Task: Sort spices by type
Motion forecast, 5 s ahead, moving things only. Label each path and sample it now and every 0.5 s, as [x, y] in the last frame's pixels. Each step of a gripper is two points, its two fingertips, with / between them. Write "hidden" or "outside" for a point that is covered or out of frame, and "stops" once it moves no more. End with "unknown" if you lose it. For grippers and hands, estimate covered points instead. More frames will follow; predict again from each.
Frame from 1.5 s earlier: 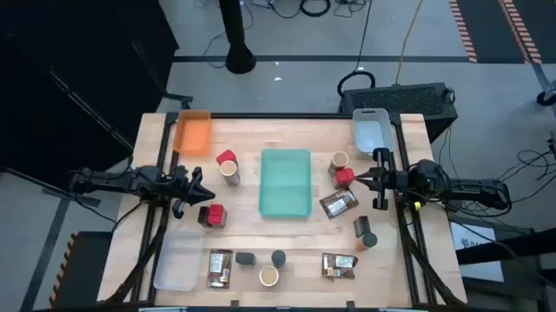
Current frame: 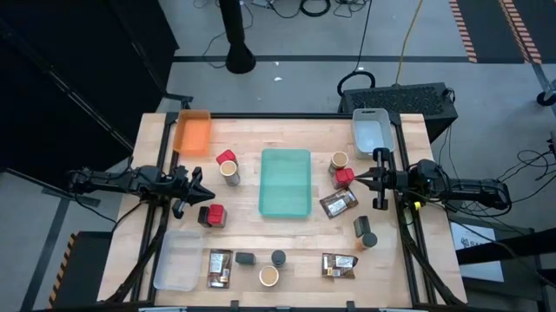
robot's left gripper: [214, 196]/[214, 197] [214, 196]/[214, 197] [214, 196]/[214, 197] [209, 188]/[208, 189] [202, 169]/[201, 170] [220, 169]/[220, 170] [231, 194]/[231, 195] [230, 223]/[230, 224] [239, 244]/[239, 245] [239, 244]/[240, 245] [226, 250]/[226, 250]
robot's right gripper: [355, 178]/[355, 178] [355, 178]/[355, 178] [355, 178]/[355, 178] [355, 178]/[355, 178] [356, 171]/[356, 171] [349, 151]/[349, 151] stops

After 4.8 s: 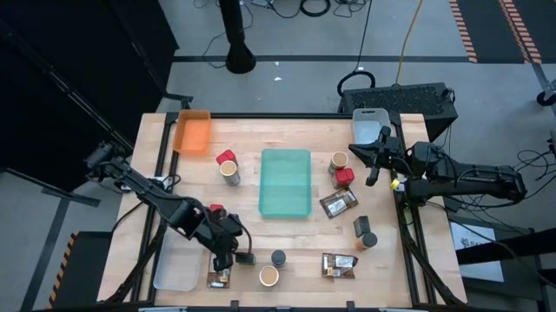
black-lidded rectangular spice container: [245, 258] [245, 258] [245, 258] [245, 258] hidden hidden hidden hidden hidden [196, 120] [197, 123]
robot's left gripper: [235, 246]/[236, 248] [232, 251]/[232, 251] [235, 257]/[236, 264] [246, 242]/[247, 259] [243, 250]/[244, 267] [245, 249]/[245, 265] [245, 253]/[245, 262] [237, 220]/[239, 229] [198, 134]/[205, 138] [191, 115]/[198, 117] [191, 117]/[198, 118]

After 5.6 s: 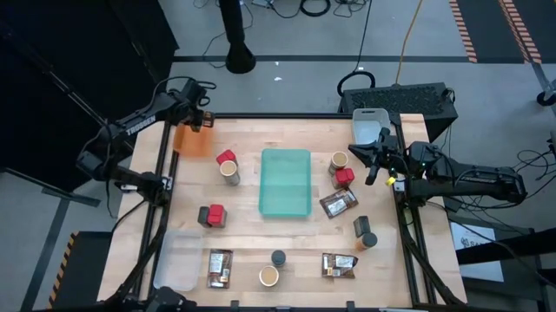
robot's left gripper: [191, 118]/[197, 119] [193, 117]/[200, 118] [195, 119]/[201, 120] [191, 118]/[201, 120] [191, 113]/[200, 115] [228, 125]/[235, 132] [243, 160]/[247, 172] [241, 168]/[245, 180] [241, 166]/[245, 179] [238, 160]/[243, 172] [238, 160]/[243, 172]
robot's right gripper: [347, 147]/[347, 147] [347, 148]/[347, 148] [347, 149]/[347, 149] [347, 149]/[347, 149] [347, 148]/[347, 148] [338, 153]/[338, 153] [312, 177]/[312, 177] [307, 193]/[307, 193] [322, 187]/[322, 184] [340, 167]/[346, 161] [336, 160]/[350, 153]

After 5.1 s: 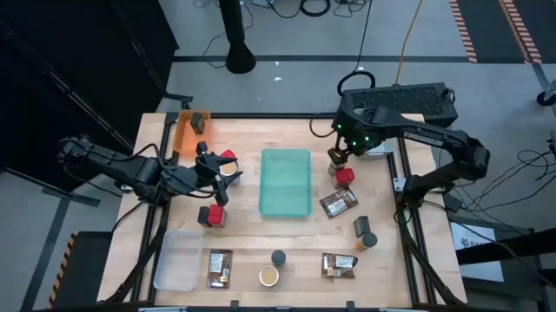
round spice canister with tan lid: [338, 163] [338, 163] [338, 163] [338, 163] [326, 154] [314, 145] hidden hidden hidden hidden hidden
robot's left gripper: [238, 160]/[243, 172] [238, 159]/[243, 172] [238, 160]/[243, 172] [238, 160]/[243, 172] [238, 160]/[243, 172] [230, 147]/[236, 159] [226, 146]/[232, 158] stops
robot's right gripper: [337, 160]/[351, 153] [331, 163]/[346, 155] [329, 163]/[344, 155] [331, 163]/[342, 157] [326, 147]/[337, 140] [300, 150]/[307, 139] [292, 169]/[293, 156] [291, 175]/[290, 161] [292, 169]/[293, 157] [291, 169]/[291, 155] [289, 165]/[288, 151]

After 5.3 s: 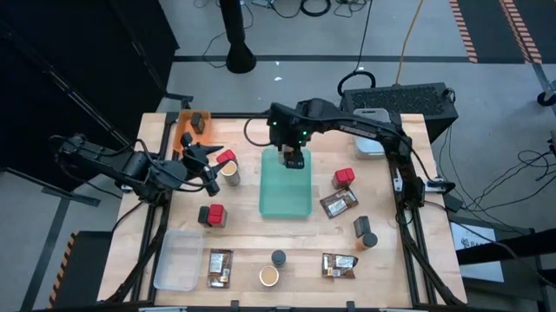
robot's left gripper: [224, 147]/[231, 159] [225, 148]/[231, 160] [225, 148]/[231, 160] [225, 148]/[231, 160] [225, 148]/[231, 160] [225, 152]/[231, 163] [230, 163]/[235, 175] [235, 182]/[240, 192] [233, 192]/[241, 199] [217, 214]/[227, 220] [218, 211]/[219, 212]
robot's right gripper: [287, 157]/[287, 142] [291, 171]/[290, 156] [292, 169]/[292, 153] [288, 173]/[287, 156] [290, 152]/[291, 131] [304, 160]/[307, 136] [316, 182]/[320, 157] [335, 187]/[345, 167] [329, 163]/[342, 143] [333, 159]/[347, 138] [331, 158]/[344, 137]

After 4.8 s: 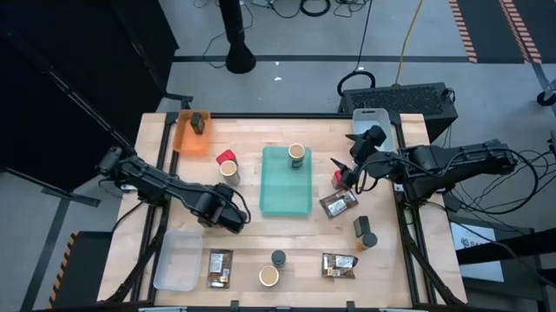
robot's left gripper: [218, 213]/[221, 214] [219, 210]/[219, 211] [219, 211]/[219, 211] [223, 216]/[223, 216] [219, 215]/[226, 221] [217, 211]/[230, 219] [218, 211]/[231, 219] [216, 213]/[229, 220] [214, 216]/[227, 223] [218, 219]/[230, 226] [222, 221]/[232, 228]

